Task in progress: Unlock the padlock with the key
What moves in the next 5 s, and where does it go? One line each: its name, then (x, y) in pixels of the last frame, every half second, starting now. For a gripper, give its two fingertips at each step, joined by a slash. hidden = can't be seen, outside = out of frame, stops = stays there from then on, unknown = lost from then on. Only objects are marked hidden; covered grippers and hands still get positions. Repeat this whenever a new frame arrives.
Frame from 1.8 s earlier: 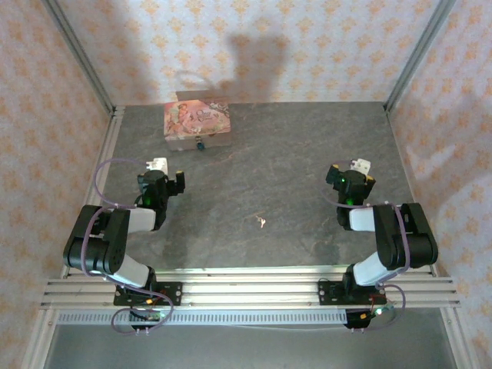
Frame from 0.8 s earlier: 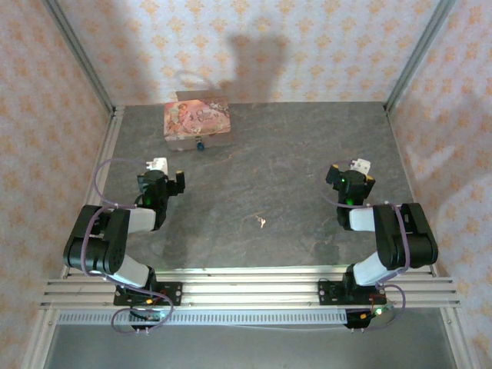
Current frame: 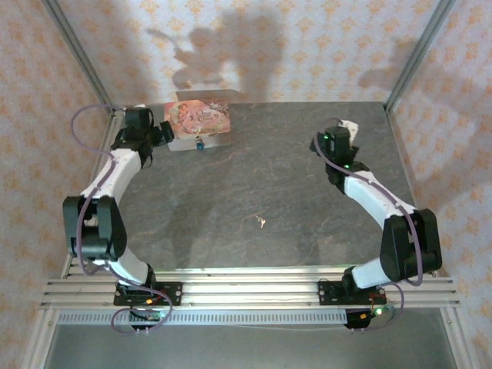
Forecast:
pink illustrated box: (198, 125) (198, 125) (199, 125) (215, 130) (250, 145) stops
small blue padlock: (200, 145) (200, 145) (202, 145) (218, 151) (252, 168) (251, 170) hidden hidden (251, 169) stops
robot's left gripper: (139, 138)/(164, 129) (155, 135)/(172, 126) (166, 134)/(177, 128) (183, 138)/(194, 133) (215, 153)/(228, 150) (198, 159)/(215, 157) (196, 225)/(212, 224) (188, 229)/(204, 226) (186, 233)/(201, 229) (185, 233)/(201, 229) (191, 230)/(205, 227)
robot's right gripper: (322, 137)/(345, 146) (240, 115)/(260, 121) (225, 120)/(238, 125) (239, 130)/(251, 133) (269, 148)/(284, 153) (280, 146)/(299, 150) (256, 217)/(269, 210) (259, 220)/(267, 214) (260, 223)/(266, 218) (263, 221)/(263, 221) (263, 219)/(263, 219)

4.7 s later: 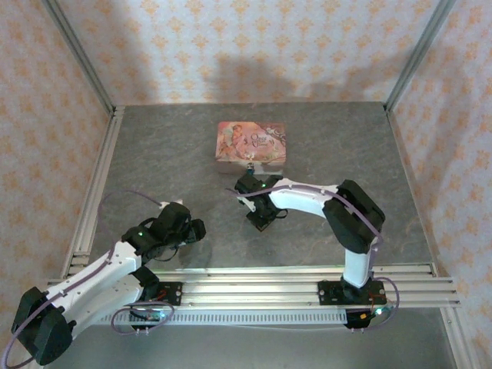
small silver keys on ring: hidden hidden (244, 215) (240, 208) (236, 200) (234, 196) (234, 197) (234, 198) (231, 192) (237, 187) (241, 190)
robot's left gripper: (185, 231)/(201, 228) (195, 224)/(208, 221) (208, 209)/(216, 205) (228, 192)/(233, 187) (229, 190)/(235, 182) (228, 192)/(234, 183) (232, 189)/(235, 184) (234, 190)/(234, 190) (228, 189)/(228, 189) (234, 177)/(234, 177) (241, 184)/(241, 184)
robot's right gripper: (263, 221)/(263, 221) (260, 218)/(261, 218) (247, 210)/(248, 210) (239, 198)/(239, 197) (237, 197)/(238, 197) (237, 197)/(238, 196) (237, 198)/(237, 198) (237, 200)/(238, 200) (235, 201)/(238, 199) (245, 193)/(253, 187) (244, 192)/(249, 187)

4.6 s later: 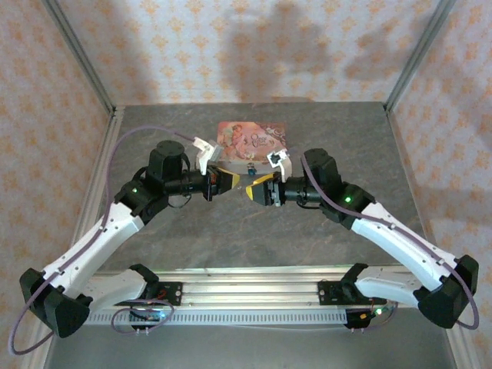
small silver keys on ring: (239, 186) (242, 191) (245, 197) (243, 194) (241, 185) (244, 181) (245, 181) (245, 182) (245, 182) (246, 192) (249, 198)
robot's left gripper: (238, 177)/(238, 177) (242, 186)/(242, 186) (245, 188)/(245, 188) (243, 182)/(247, 188) (235, 179)/(238, 181) (240, 176)/(242, 178) (244, 178)/(244, 178) (244, 180)/(244, 180) (242, 179)/(242, 179) (244, 187)/(244, 188) (247, 191)/(247, 191)
robot's right gripper: (247, 190)/(254, 184) (244, 193)/(248, 189) (244, 196)/(245, 194) (243, 195)/(243, 195) (246, 182)/(246, 182) (246, 180)/(246, 179) (246, 179)/(246, 179) (247, 181)/(248, 180) (251, 180)/(254, 179) (252, 175)/(256, 172) (247, 181)/(250, 179)

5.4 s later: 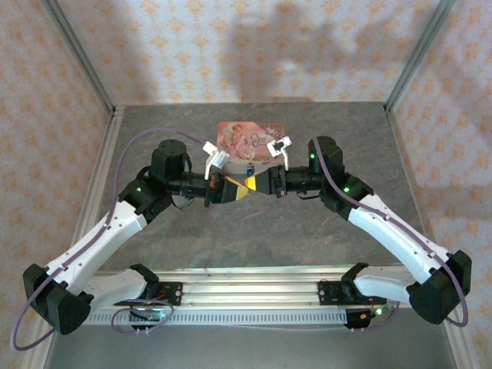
small silver keys on ring: (249, 194) (254, 188) (237, 184) (230, 185) (229, 179) (230, 174) (231, 172) (229, 180) (227, 189) stops
robot's left gripper: (247, 191)/(247, 191) (237, 179)/(243, 184) (186, 187)/(212, 180) (201, 192)/(219, 188) (221, 184)/(225, 183) (227, 174)/(228, 174) (228, 172)/(228, 172) (222, 179)/(222, 179) (219, 194)/(219, 194) (224, 191)/(224, 191) (224, 191)/(224, 191)
robot's right gripper: (247, 183)/(247, 182) (253, 177)/(253, 177) (242, 171)/(242, 170) (224, 181)/(224, 181) (228, 170)/(228, 170) (229, 165)/(229, 165) (227, 163)/(228, 163) (229, 168)/(235, 169) (248, 168)/(260, 170) stops

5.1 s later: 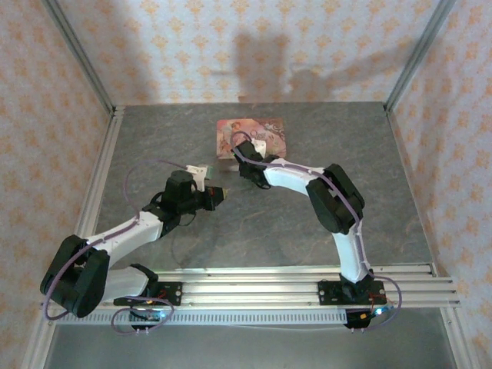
pink illustrated box: (251, 145) (251, 141) (249, 141) (249, 143) (249, 147) (249, 150) (248, 149) (247, 148) (247, 155) (244, 160) (246, 159)
small silver keys on ring: (228, 191) (228, 191) (226, 194) (225, 197) (224, 200) (223, 203) (224, 204) (224, 204) (222, 207) (224, 206) (225, 197)
robot's left gripper: (224, 191)/(224, 191) (224, 191)/(224, 191) (221, 194)/(221, 194) (217, 201)/(217, 201) (218, 206)/(218, 206) (218, 204)/(218, 204) (219, 205)/(219, 205) (219, 205)/(219, 205) (218, 208)/(218, 208) (221, 208)/(221, 208) (221, 197)/(221, 197)
robot's right gripper: (248, 166)/(257, 167) (249, 164)/(254, 164) (250, 165)/(251, 165) (245, 180)/(246, 180) (246, 182)/(256, 183) (238, 172)/(251, 174) (239, 172)/(251, 173) (243, 171)/(245, 171) (247, 181)/(250, 181) (235, 187)/(238, 188) (236, 184)/(238, 185)

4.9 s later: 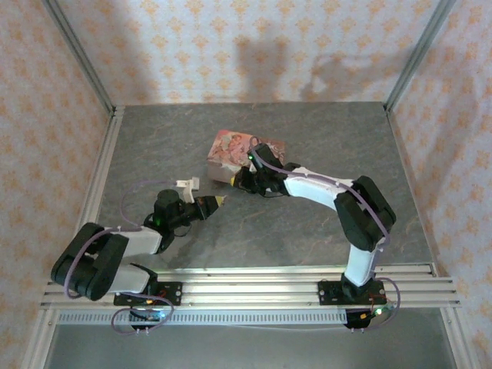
small silver keys on ring: (224, 198) (228, 190) (229, 188) (227, 187) (225, 186) (223, 186) (223, 187) (225, 186) (219, 188) (211, 190) (207, 191)
robot's left gripper: (221, 199)/(221, 199) (223, 193)/(223, 193) (226, 189)/(226, 189) (226, 189)/(226, 189) (223, 190)/(223, 190) (219, 189)/(219, 189) (221, 192)/(221, 192) (224, 189)/(224, 189) (219, 190)/(219, 190) (205, 192)/(205, 192) (201, 194)/(201, 194)
robot's right gripper: (235, 184)/(237, 185) (237, 183)/(238, 184) (235, 180)/(236, 181) (235, 181)/(235, 181) (234, 182)/(235, 182) (236, 182)/(236, 183) (234, 180)/(234, 181) (232, 179)/(232, 179) (232, 182)/(232, 182) (221, 180)/(228, 181) (250, 183)/(257, 183)

